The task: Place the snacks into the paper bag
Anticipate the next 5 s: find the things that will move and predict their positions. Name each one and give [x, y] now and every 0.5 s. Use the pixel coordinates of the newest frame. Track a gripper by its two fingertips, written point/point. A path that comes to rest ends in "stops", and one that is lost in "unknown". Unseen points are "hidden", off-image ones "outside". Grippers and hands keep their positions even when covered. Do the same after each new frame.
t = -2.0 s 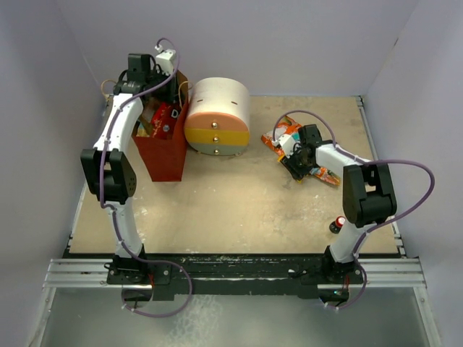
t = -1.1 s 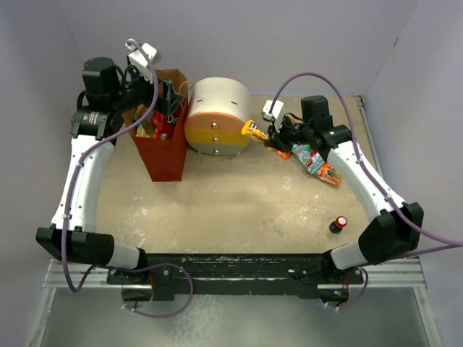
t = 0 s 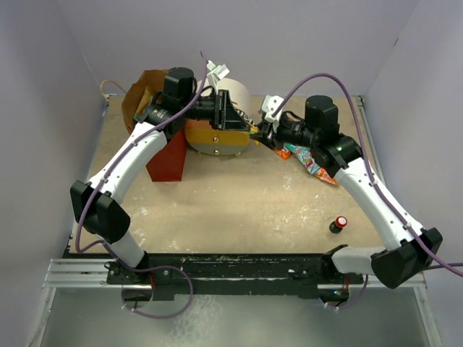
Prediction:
yellow candy packet: [245, 122] [213, 109] [171, 90] hidden hidden hidden hidden hidden hidden hidden hidden
teal Fox's candy bag: [309, 150] [309, 150] [309, 150] [309, 150] [309, 150] [309, 150] [308, 150] [305, 148] [305, 140] [295, 113] [274, 107]
robot's left gripper: [247, 125]/[249, 126] [217, 107]/[220, 109] [152, 84]/[157, 87] [145, 98]/[154, 103] [133, 88]/[157, 100] [141, 93]/[167, 110] [156, 100]/[177, 119] [159, 103]/[180, 122] [172, 106]/[190, 124] [213, 115]/[225, 132] [244, 110]/[254, 122]
robot's right gripper: [250, 135]/[253, 128] [261, 145]/[269, 128] [265, 145]/[273, 128] [278, 137]/[290, 121] [290, 130]/[306, 117] [314, 135]/[330, 127] [315, 140]/[326, 136] [312, 144]/[313, 144] [313, 134]/[313, 134] [308, 112]/[308, 112] [283, 100]/[283, 99]

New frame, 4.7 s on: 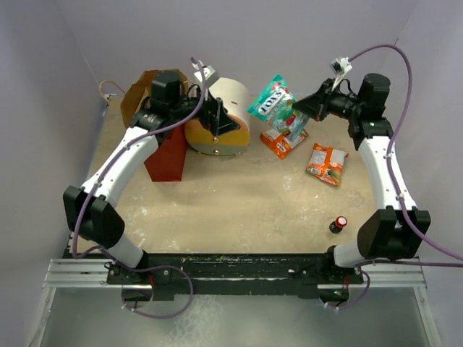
teal Fox's candy bag: [279, 108] [269, 106] [256, 108] [211, 91] [163, 83] [149, 99] [152, 107] stops
robot's left gripper: [229, 111]/[240, 125] [251, 108]/[255, 115] [247, 117]/[248, 118] [202, 97]/[203, 99] [131, 79]/[134, 81] [148, 90]/[150, 91] [143, 95]/[157, 103] [126, 80]/[153, 95] [135, 93]/[161, 109] [146, 96]/[170, 112] [157, 96]/[178, 115]
robot's right gripper: [293, 104]/[294, 104] [280, 100]/[280, 100] [277, 113]/[282, 105] [282, 129]/[291, 116] [285, 128]/[296, 115] [292, 128]/[306, 115] [302, 137]/[319, 126] [327, 155]/[344, 149] [332, 164]/[349, 161] [330, 165]/[336, 164] [329, 161]/[329, 161]

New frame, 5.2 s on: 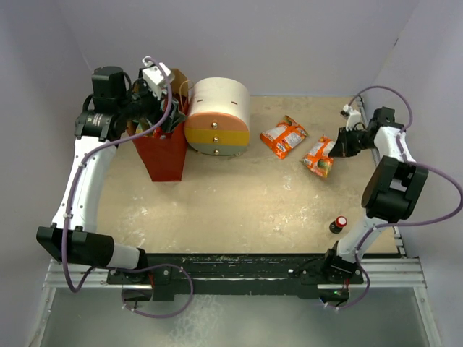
orange snack bag with fruit picture: [320, 156] [300, 132] [279, 119] [264, 121] [260, 124] [258, 124] [227, 116] [171, 100] [136, 108] [138, 116] [144, 121]
robot's left gripper: [168, 96]/[187, 116] [208, 104]/[221, 126] [238, 113]/[247, 130] [250, 110]/[256, 123] [257, 118]/[258, 123] [256, 121]/[256, 122] [234, 113]/[235, 115] [156, 92]/[160, 95] [138, 93]/[142, 95] [139, 107]/[142, 109] [138, 107]/[151, 115]
robot's right gripper: [328, 154]/[328, 154] [310, 132]/[310, 132] [289, 122]/[289, 121] [275, 122]/[275, 122] [271, 126]/[271, 125] [270, 130]/[272, 124] [274, 134]/[278, 124] [277, 148]/[282, 140] [285, 146]/[291, 136] stops

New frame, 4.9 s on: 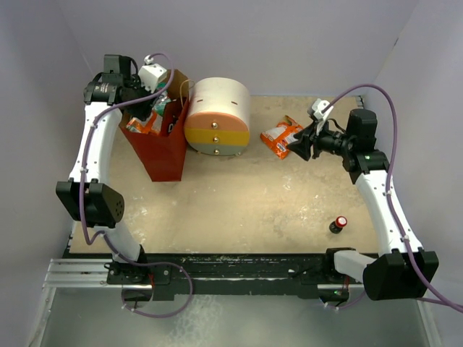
orange snack bag with white labels: [284, 137] [284, 137] [284, 137] [284, 137] [281, 136] [275, 136] [274, 137] [278, 145] [283, 152] [278, 163] [268, 170]
robot's left gripper: [139, 107]/[150, 115] [130, 94]/[154, 110] [133, 91]/[159, 108] [136, 95]/[162, 112] [137, 94]/[163, 111] [138, 95]/[164, 112] [141, 97]/[166, 114] [169, 106]/[187, 128] [197, 117]/[209, 137] [222, 122]/[229, 144] [249, 140]/[251, 162]
robot's right gripper: [287, 145]/[293, 136] [290, 139]/[301, 129] [295, 133]/[311, 127] [302, 129]/[316, 129] [293, 136]/[303, 138] [291, 136]/[295, 137] [293, 138]/[293, 138] [299, 135]/[299, 135] [303, 139]/[304, 139] [281, 153]/[281, 153] [270, 158]/[270, 158]

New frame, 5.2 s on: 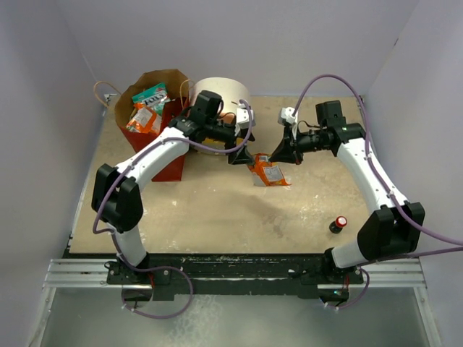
orange snack bag with white labels: [268, 170] [267, 170] [263, 168] [247, 157] [216, 137] [167, 113] [144, 95] [138, 88] [136, 91] [146, 103] [150, 112]
robot's left gripper: [255, 141]/[256, 162] [262, 152]/[260, 168] [260, 161]/[259, 162] [244, 154]/[244, 155] [218, 133]/[218, 133] [162, 105]/[162, 105] [135, 89]/[135, 89] [133, 76]/[133, 76] [136, 81]/[136, 81] [148, 91]/[150, 92] [155, 98]/[161, 101]
robot's right gripper: [269, 159]/[269, 159] [268, 157]/[268, 157] [268, 157]/[269, 153] [272, 160]/[277, 145] [277, 158]/[285, 145] [296, 150]/[318, 137] [301, 147]/[325, 135] stops

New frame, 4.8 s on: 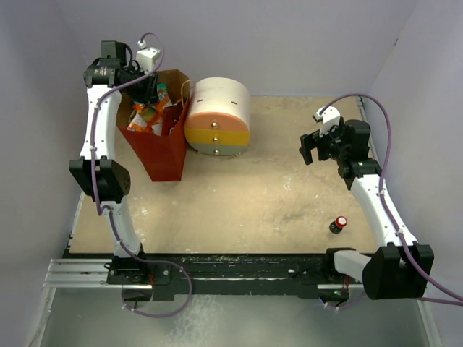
robot's left gripper: [155, 99]/[160, 101] [157, 100]/[158, 100] [163, 106]/[164, 106] [158, 102]/[166, 105] [130, 85]/[156, 97] [109, 96]/[140, 105] [107, 109]/[139, 116] [107, 134]/[139, 138] [109, 139]/[141, 144] [105, 145]/[137, 149] [104, 148]/[137, 153]
robot's right gripper: [300, 149]/[323, 137] [300, 149]/[323, 137] [300, 149]/[323, 137] [301, 149]/[324, 136] [304, 145]/[328, 133] [312, 130]/[339, 120] [314, 124]/[341, 115] [320, 128]/[350, 120] [317, 141]/[347, 132] [320, 140]/[350, 131] [323, 140]/[354, 132]

